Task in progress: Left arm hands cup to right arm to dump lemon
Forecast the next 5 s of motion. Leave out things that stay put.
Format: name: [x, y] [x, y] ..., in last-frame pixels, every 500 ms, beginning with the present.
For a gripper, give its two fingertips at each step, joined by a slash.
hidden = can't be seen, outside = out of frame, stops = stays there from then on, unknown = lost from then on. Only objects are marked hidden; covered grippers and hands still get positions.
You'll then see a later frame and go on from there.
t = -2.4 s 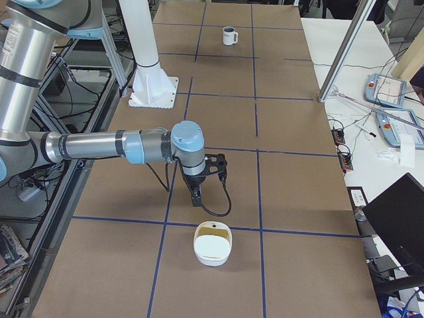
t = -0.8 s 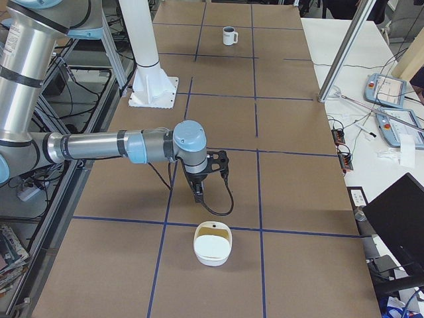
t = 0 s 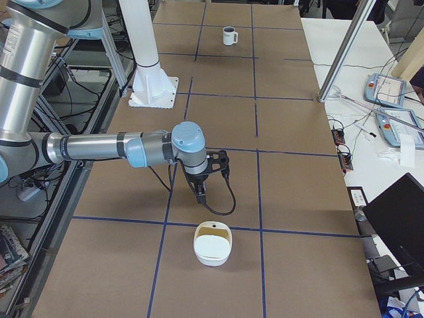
white mug: [230, 36] [230, 36] [230, 36] [230, 37] [231, 37] [241, 40] [241, 48] [237, 55] [233, 62] [229, 67] [225, 68]
robot's left gripper: outside [231, 4]/[229, 8] [232, 21]/[230, 27] [230, 31]/[228, 36] [231, 36]/[231, 36] [240, 36]/[240, 37] [239, 45]/[239, 45] [239, 53]/[240, 53] [233, 60]/[233, 60] [224, 64]/[224, 65] [219, 65]/[220, 65]
robot's right gripper: [200, 178]/[203, 199] [202, 178]/[204, 199] [205, 173]/[208, 195] [205, 172]/[208, 193] [213, 160]/[220, 179] [236, 128]/[245, 143] [240, 100]/[248, 112] [224, 77]/[230, 85] [213, 71]/[219, 78] stops

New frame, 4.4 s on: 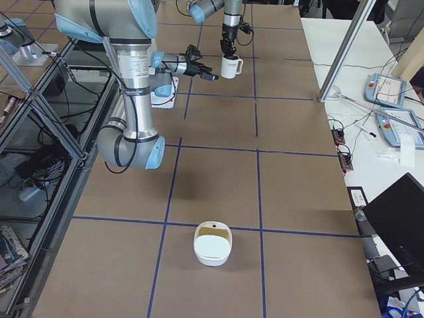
white mug: [231, 67] [226, 68] [222, 68] [219, 70] [217, 71] [216, 72] [223, 86] [228, 106] [225, 144] [222, 182] [220, 204]
robot's left gripper: [226, 64]/[226, 64] [220, 65]/[221, 65] [216, 65]/[217, 66] [212, 66]/[213, 67] [208, 64]/[210, 67] [211, 49]/[217, 54] [223, 36]/[230, 38] [227, 33]/[234, 36] [227, 32]/[234, 35] stops
robot's right gripper: [212, 71]/[218, 78] [213, 71]/[219, 78] [213, 71]/[219, 78] [213, 71]/[219, 78] [214, 72]/[220, 78] [215, 76]/[220, 81] [219, 81]/[223, 88] [233, 104]/[235, 116] [238, 132]/[238, 149] [231, 172]/[229, 192] [223, 193]/[219, 209]

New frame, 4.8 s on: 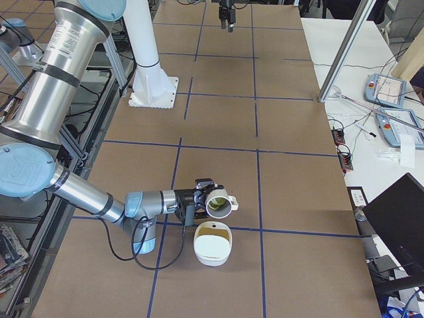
white mug: [220, 203] [220, 204] [221, 204] [222, 204] [225, 199] [238, 184] [262, 160] [265, 135] [251, 107] [236, 80] [232, 77]
yellow lemon: [216, 203] [215, 212] [214, 221] [213, 229] hidden hidden hidden hidden hidden hidden hidden
robot's left gripper: [224, 31]/[231, 34] [224, 32]/[230, 35] [224, 31]/[230, 34] [224, 31]/[230, 34] [224, 31]/[230, 34] [227, 31]/[233, 33] [226, 32]/[233, 35] [227, 35]/[233, 39] [232, 41]/[238, 46] [233, 47]/[240, 52] [227, 57]/[232, 64]
robot's right gripper: [224, 188]/[221, 207] [227, 194]/[222, 205] [231, 194]/[224, 195] [230, 200]/[223, 192] [231, 199]/[223, 189] [246, 180]/[237, 179] [272, 149]/[261, 158] [272, 121]/[268, 138] [251, 99]/[254, 112] [238, 82]/[240, 92] [231, 78]/[234, 86]

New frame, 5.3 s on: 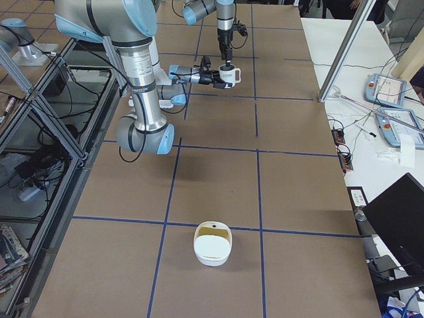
white mug: [229, 76] [227, 73] [226, 71] [226, 70] [227, 65] [229, 55] [231, 45] [233, 36] stops
robot's left gripper: [224, 61]/[228, 67] [223, 64]/[226, 69] [223, 67]/[225, 69] [224, 66]/[224, 67] [227, 58]/[227, 58] [232, 44]/[232, 44] [232, 37]/[232, 38] [233, 32]/[233, 32] [235, 28]/[235, 28] [233, 28]/[233, 28] [235, 20]/[234, 24]
robot's right gripper: [230, 78]/[232, 85] [226, 75]/[229, 83] [225, 73]/[227, 81] [222, 78]/[225, 87] [220, 88]/[223, 96] [231, 92]/[235, 100] [248, 95]/[253, 105] [266, 102]/[272, 113] [259, 120]/[265, 133] [253, 125]/[259, 140] [251, 130]/[257, 146]

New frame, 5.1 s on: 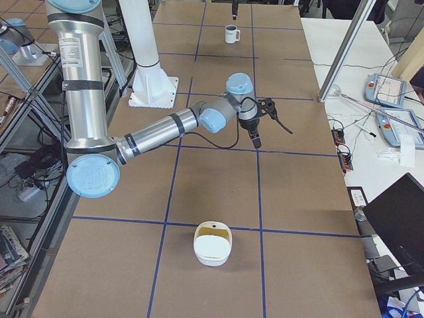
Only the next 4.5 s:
robot's left gripper: [236, 18]/[234, 22] outside/[237, 2] outside outside outside outside outside outside outside outside
robot's right gripper: [251, 132]/[257, 148] [240, 157]/[246, 175] [208, 180]/[213, 202] [207, 176]/[209, 199] [209, 176]/[211, 198] [210, 175]/[212, 198] [210, 176]/[212, 199] [207, 178]/[209, 201] [210, 176]/[212, 199] [212, 175]/[215, 197]

